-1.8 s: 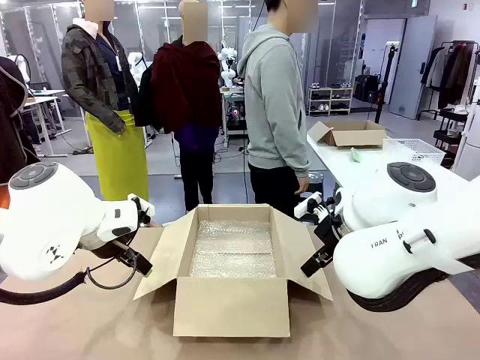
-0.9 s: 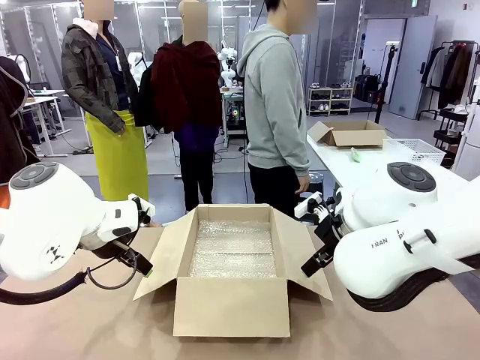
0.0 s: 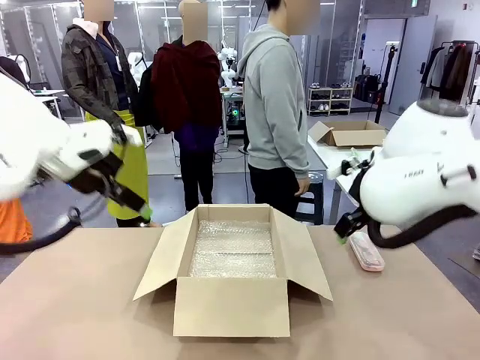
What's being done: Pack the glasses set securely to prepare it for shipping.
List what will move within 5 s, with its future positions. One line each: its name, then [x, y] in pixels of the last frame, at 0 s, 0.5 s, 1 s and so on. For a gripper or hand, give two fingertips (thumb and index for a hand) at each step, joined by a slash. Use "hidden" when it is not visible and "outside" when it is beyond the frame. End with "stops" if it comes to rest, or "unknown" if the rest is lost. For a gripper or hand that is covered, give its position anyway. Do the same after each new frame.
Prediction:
pink glasses case with clear lid: [367, 252] [367, 252] [367, 252] [367, 252] [367, 252] [346, 231] [326, 209] [300, 196] [265, 207] [239, 219] [235, 234]
green glasses case with clear lid: [355, 155] [355, 155] [355, 155] [355, 155] hidden hidden hidden [374, 127] hidden hidden hidden
hand on the left: [307, 190]/[296, 195] [306, 193]/[295, 199] [304, 205]/[293, 210] [322, 188]/[316, 196] [384, 147]/[390, 152] outside outside outside outside outside outside
hand on the right: outside outside [335, 128]/[343, 140] [353, 148]/[357, 152] [341, 144]/[348, 146] outside outside outside outside outside outside
robot's left gripper: [150, 216]/[129, 204] [129, 171]/[111, 163] [133, 183]/[115, 174] stops
robot's right gripper: [367, 227]/[340, 240] [383, 242]/[353, 248] [389, 242]/[359, 244] [388, 247]/[358, 247] [381, 257]/[355, 256] [375, 256]/[355, 255] [362, 223]/[344, 225] [305, 196]/[298, 202] [267, 209]/[269, 216] [239, 216]/[239, 226] [235, 241]/[234, 252]

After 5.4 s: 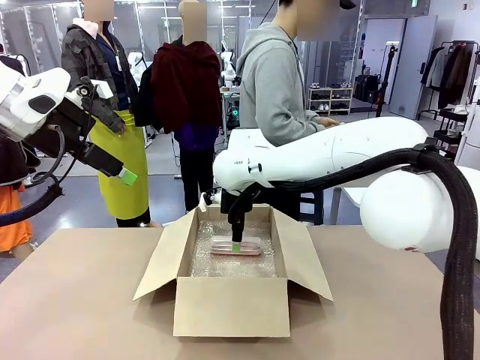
green glasses case with clear lid: hidden hidden hidden hidden [341, 133] hidden [343, 135] [335, 142] [331, 146] [334, 148] [336, 150]
hand on the left: [335, 124]/[337, 129] outside outside outside [333, 130]/[332, 137] [332, 130]/[332, 138] [333, 130]/[333, 140] [325, 134]/[328, 145] [320, 136]/[323, 151] [323, 138]/[327, 153] [326, 141]/[331, 155]
hand on the right: [335, 121]/[342, 124] [335, 118]/[342, 121] [338, 119]/[345, 122] [338, 122]/[344, 126] [349, 130]/[353, 137] outside [350, 131]/[356, 140] [347, 138]/[350, 151] [344, 142]/[347, 155] [346, 143]/[349, 156] [348, 145]/[352, 157]
robot's right gripper: [236, 236]/[235, 250] [237, 233]/[234, 248] [237, 234]/[234, 249] [237, 228]/[235, 243] [273, 190]/[264, 201] [348, 196]/[327, 201] [414, 215]/[382, 223] stops

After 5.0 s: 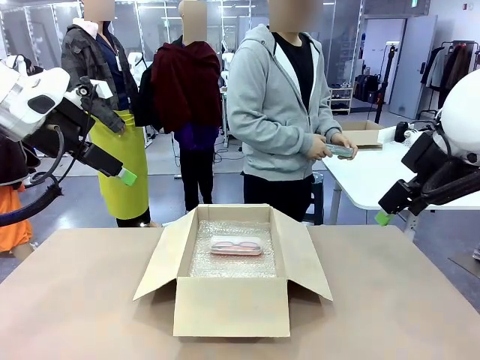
hand on the left: [326, 141]/[331, 155] [329, 139]/[335, 152] [331, 138]/[339, 149] [330, 137]/[339, 148] stops

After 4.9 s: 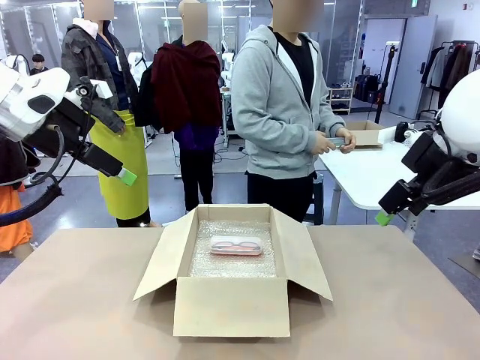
green glasses case with clear lid: [335, 142] [336, 142] [336, 142] [336, 142] [336, 142] [335, 143] [333, 146] [333, 158] [342, 187] [363, 255] [377, 265]
hand on the left: [328, 137]/[335, 148] [328, 137]/[336, 148] [329, 137]/[336, 148] [328, 137]/[335, 148] [328, 137]/[335, 149] [327, 138]/[335, 150] [325, 141]/[334, 152] [328, 155]/[335, 164] [336, 184]/[341, 187] [345, 253]/[352, 234] [353, 253]/[369, 243]
hand on the right: [347, 141]/[347, 149] [348, 141]/[348, 150] [348, 142]/[348, 150] [347, 143]/[347, 150] [347, 144]/[347, 151] [347, 145]/[347, 152] [346, 148]/[345, 155] [342, 157]/[343, 161] [335, 161]/[342, 162] [327, 156]/[327, 163] [324, 153]/[323, 162]

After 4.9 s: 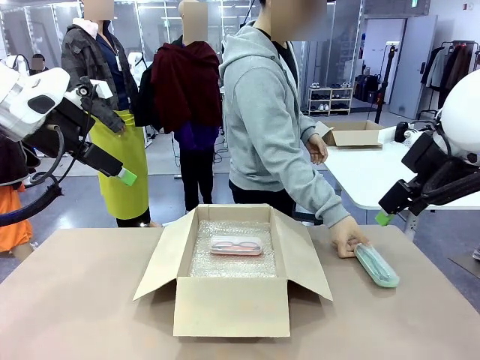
green glasses case with clear lid: [377, 265] [377, 265] [377, 265] [377, 265] [377, 265] [377, 265] [377, 265] [377, 265] [377, 260] [375, 234] [357, 213]
hand on the left: [354, 254]/[369, 245] [344, 242]/[359, 233] [314, 205]/[305, 204] [314, 191]/[301, 193] [343, 167]/[338, 175] [347, 174]/[352, 177] [350, 159]/[348, 166] [349, 170]/[345, 176] [363, 170]/[360, 179] outside outside
hand on the right: [323, 154]/[323, 162] [327, 151]/[325, 159] [338, 143]/[337, 151] [339, 141]/[338, 148] [341, 143]/[338, 150] [337, 150]/[339, 158] [331, 136]/[329, 143] [330, 136]/[329, 142] [337, 135]/[338, 141] outside outside
robot's right gripper: [412, 213]/[381, 221] [415, 215]/[384, 223] [415, 229]/[382, 234] [409, 241]/[375, 242] [402, 253]/[368, 252] [399, 265]/[366, 263] [393, 268]/[360, 266] [386, 271]/[364, 270] [381, 268]/[367, 267] [383, 234]/[362, 235] [362, 210]/[349, 216]

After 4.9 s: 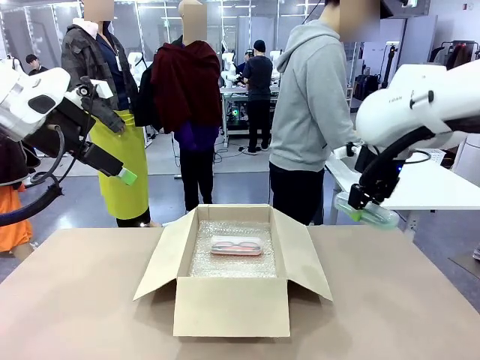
green glasses case with clear lid: [367, 211] [316, 221] [264, 232] [240, 247] [236, 260] [236, 265] stops
shallow brown cardboard box: [352, 133] [352, 133] [352, 133] hidden hidden hidden hidden [355, 125] hidden [365, 155] [365, 155]
hand on the left: outside outside [389, 179]/[395, 184] [381, 177]/[385, 182] [370, 176]/[372, 180] [361, 178]/[364, 182] [355, 178]/[359, 182] outside outside outside outside
robot's right gripper: [372, 214]/[355, 219] [308, 196]/[304, 205] [256, 225]/[254, 235] [236, 247]/[234, 259] [238, 261]/[236, 273] [235, 253]/[231, 271] [235, 251]/[231, 270] [235, 252]/[231, 270] [235, 252]/[231, 270] [248, 235]/[243, 253] [280, 221]/[271, 236]

